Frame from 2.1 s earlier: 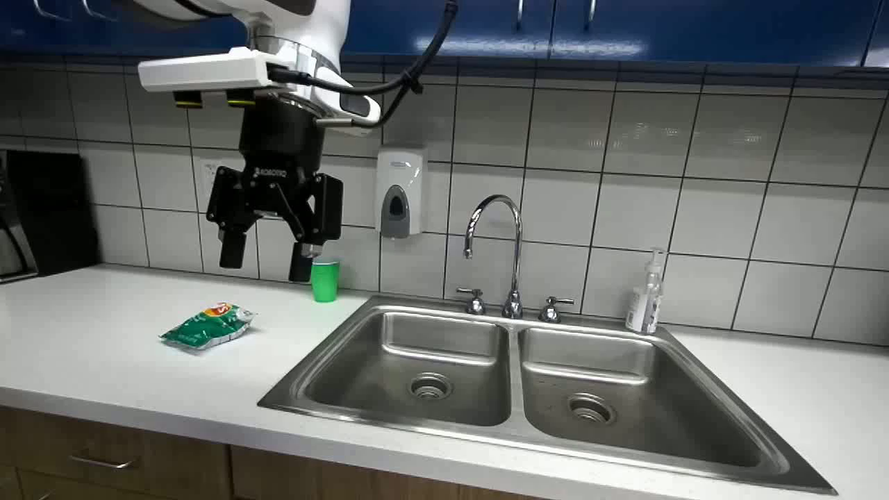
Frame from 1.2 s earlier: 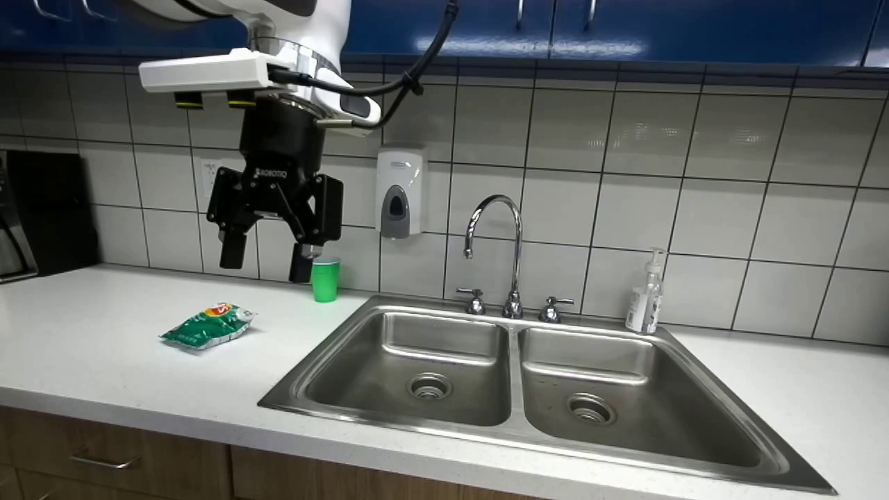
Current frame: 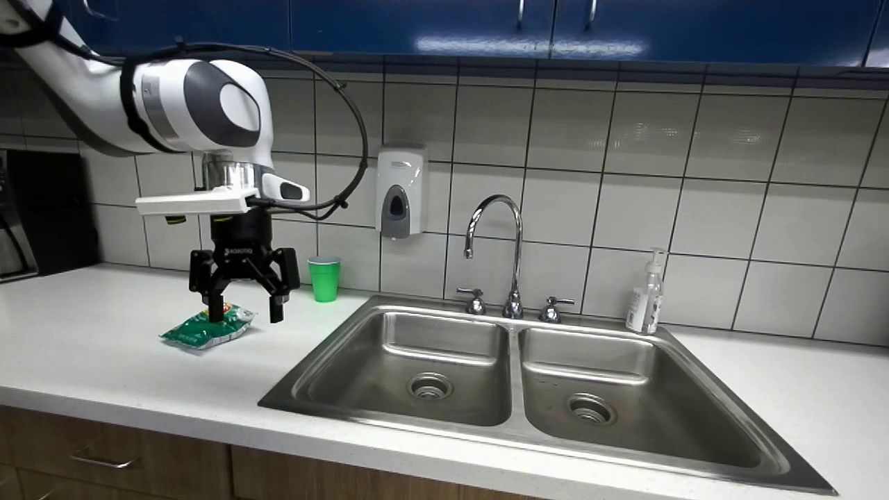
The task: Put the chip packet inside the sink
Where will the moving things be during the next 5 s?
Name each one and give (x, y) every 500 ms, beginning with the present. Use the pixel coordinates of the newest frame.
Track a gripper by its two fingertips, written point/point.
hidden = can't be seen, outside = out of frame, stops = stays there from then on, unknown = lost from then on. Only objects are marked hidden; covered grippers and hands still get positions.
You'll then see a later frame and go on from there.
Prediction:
green chip packet: (208, 326) (208, 326) (208, 326) (208, 326) (208, 326) (208, 326) (208, 326) (207, 325) (210, 323) (217, 315) (224, 296)
gripper: (277, 322)/(219, 323) (260, 321)/(212, 322) (246, 318)/(207, 317) (233, 317)/(197, 313) (226, 306)/(193, 300) (221, 312)/(188, 306) (213, 315)/(193, 311) (202, 313)/(202, 313) (209, 313)/(208, 313) (212, 300)/(211, 300) (221, 284)/(221, 284)

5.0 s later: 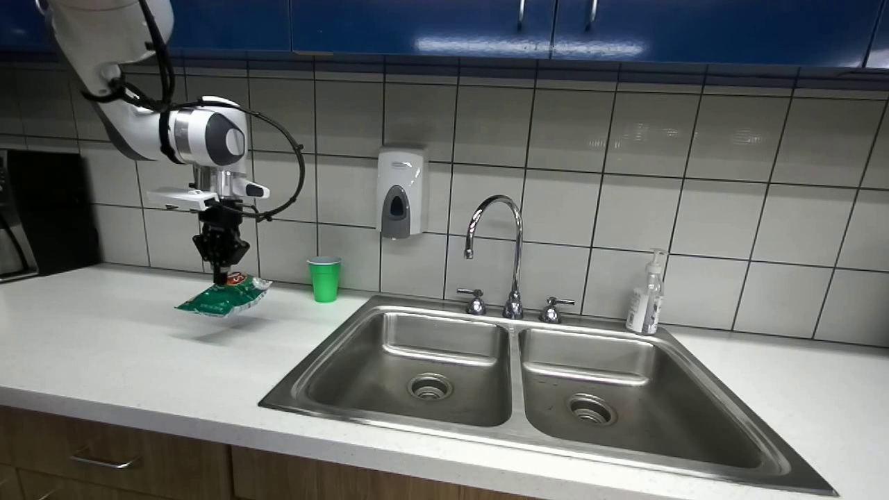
green chip packet: (224, 296) (260, 310) (288, 316) (310, 321) (332, 332) (361, 349) (386, 367) (394, 378) (402, 390) (408, 401) (408, 412)
gripper: (221, 284)/(221, 284) (259, 298)/(258, 298) (287, 303)/(287, 303) (307, 306)/(307, 306) (329, 317)/(329, 317) (363, 334)/(362, 334) (388, 351)/(387, 351) (402, 363)/(401, 363) (406, 377)/(406, 377) (407, 388)/(407, 388) (407, 402)/(407, 402)

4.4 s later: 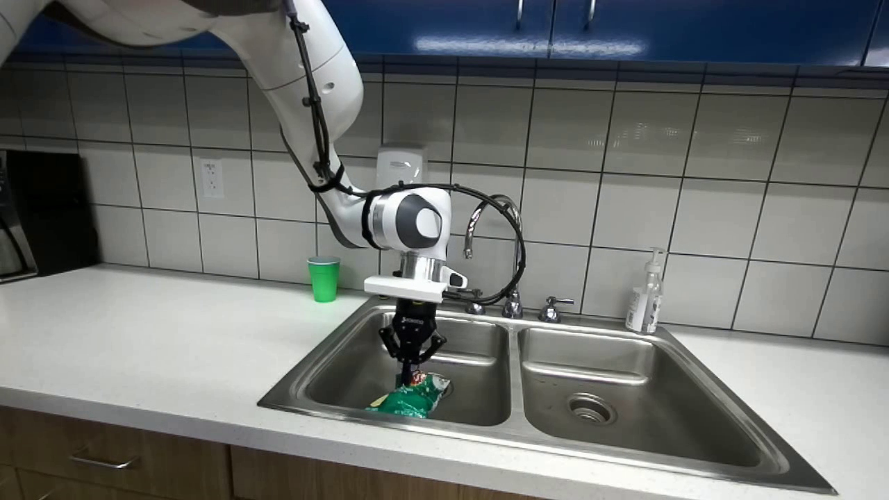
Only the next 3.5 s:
green chip packet: (408, 399) (408, 410) (407, 421) stops
gripper: (407, 386)/(407, 386) (407, 399)/(407, 399) (407, 413)/(406, 413) (417, 415)/(396, 411) (430, 391)/(386, 383) (414, 365)/(370, 358) (364, 343)/(319, 338) (313, 336)/(263, 329)

